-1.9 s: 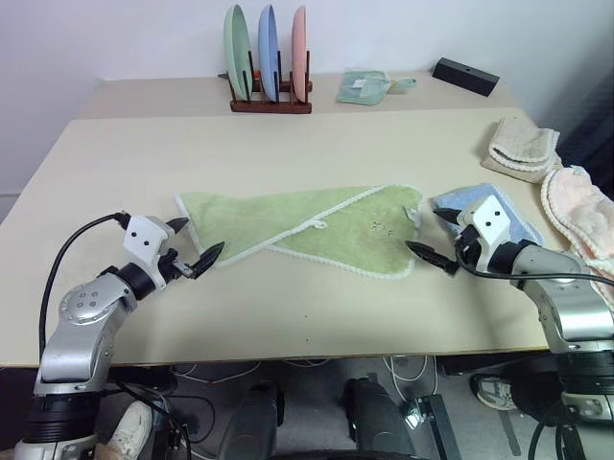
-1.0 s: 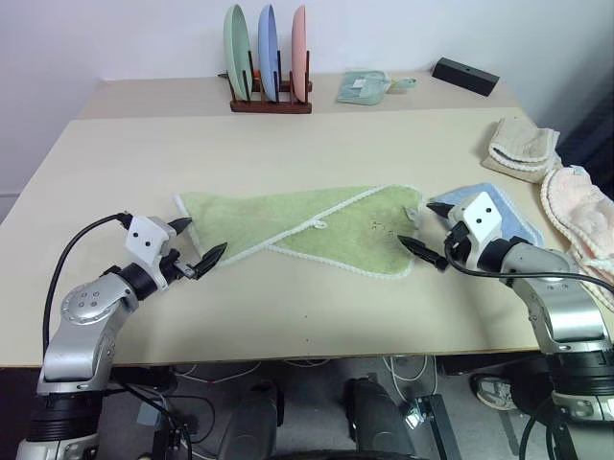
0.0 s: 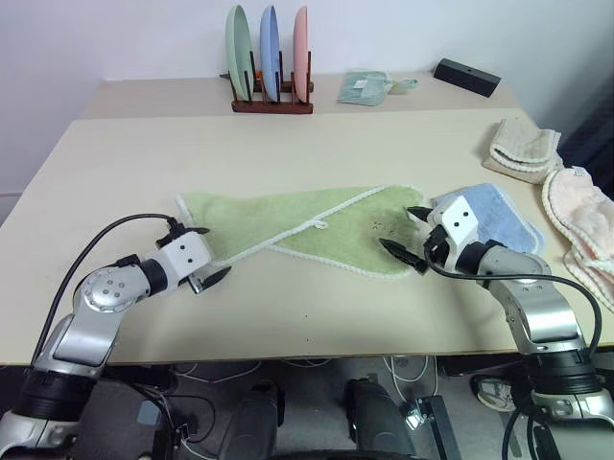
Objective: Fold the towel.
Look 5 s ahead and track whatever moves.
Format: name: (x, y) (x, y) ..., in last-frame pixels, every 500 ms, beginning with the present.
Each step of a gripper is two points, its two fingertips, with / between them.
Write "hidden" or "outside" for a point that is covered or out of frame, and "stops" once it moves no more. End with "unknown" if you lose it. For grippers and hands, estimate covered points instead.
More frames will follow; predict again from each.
green towel with white trim: (310, 228) (310, 227) (302, 230) (288, 234) (282, 236) (274, 209) (242, 73) (277, 217) (282, 233) stops
left gripper: (210, 230)/(231, 266) (213, 242)/(215, 245) (181, 235)/(183, 238) (168, 252)/(170, 255) (166, 262)/(169, 265) (150, 226)/(153, 229) (69, 29)/(73, 34) (132, 231)/(135, 235) (151, 221)/(154, 224) (162, 221)/(165, 224) (136, 203)/(165, 217)
right gripper: (406, 208)/(379, 239) (412, 206)/(384, 237) (419, 194)/(391, 228) (415, 189)/(394, 224) (395, 197)/(388, 213) (394, 168)/(394, 173) (437, 13)/(437, 20) (409, 222)/(411, 227) (414, 213)/(415, 218) (405, 202)/(404, 208) (424, 170)/(413, 201)

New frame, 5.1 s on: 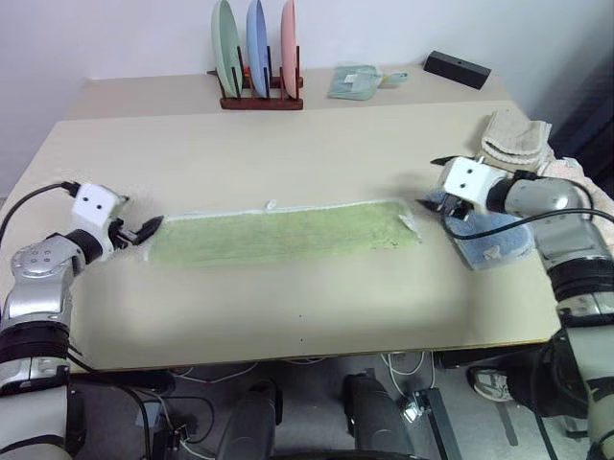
green towel with white trim: (283, 233) (286, 231) (287, 231) (291, 232) (309, 236) (299, 237) (300, 237) (300, 238) (299, 238) (303, 239) (294, 236)
left gripper: (129, 198)/(164, 216) (239, 203)/(265, 236) (285, 230)/(305, 269) (287, 225)/(308, 264) (283, 225)/(304, 263) (271, 230)/(294, 267) (256, 232)/(280, 266) (248, 238)/(275, 268) (204, 261)/(242, 269) (220, 245)/(225, 233) (219, 235)/(220, 231)
right gripper: (430, 162)/(415, 199) (418, 225)/(387, 239) (393, 235)/(389, 227) (413, 233)/(411, 228) (397, 200)/(394, 203) (335, 232)/(332, 235) (358, 213)/(340, 229) (344, 217)/(339, 226) (353, 187)/(335, 226) (337, 202)/(321, 248) (337, 208)/(322, 255)

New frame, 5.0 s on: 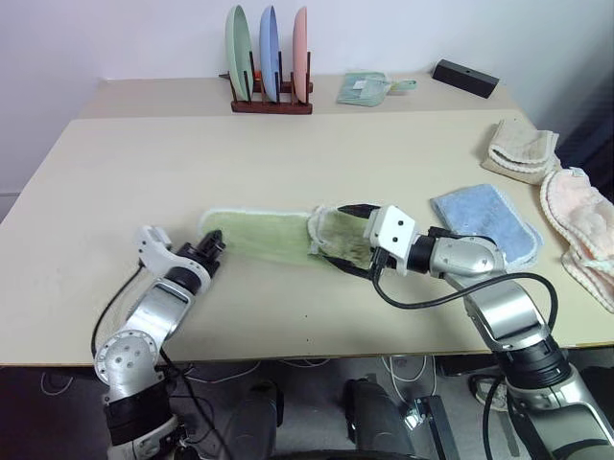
green towel with white trim: (294, 236) (272, 231) (277, 229) (280, 229) (279, 231) (276, 236) (278, 234) (284, 233) (244, 223) (63, 228) (58, 234)
left gripper: (219, 235)/(220, 231) (233, 230)/(235, 229) (291, 248)/(294, 249) (263, 212)/(283, 226) (245, 204)/(248, 206) (245, 223)/(253, 224) (196, 219)/(225, 218) (240, 230)/(253, 228) (228, 226)/(230, 224) (76, 237)/(78, 230) (16, 253)/(9, 241)
right gripper: (337, 208)/(322, 255) (346, 215)/(330, 260) (350, 216)/(333, 260) (350, 219)/(339, 247) (301, 200)/(299, 203) (301, 228)/(296, 240) (328, 202)/(307, 247) (325, 216)/(308, 263) (323, 224)/(309, 272) (320, 223)/(307, 272) (324, 226)/(312, 275)

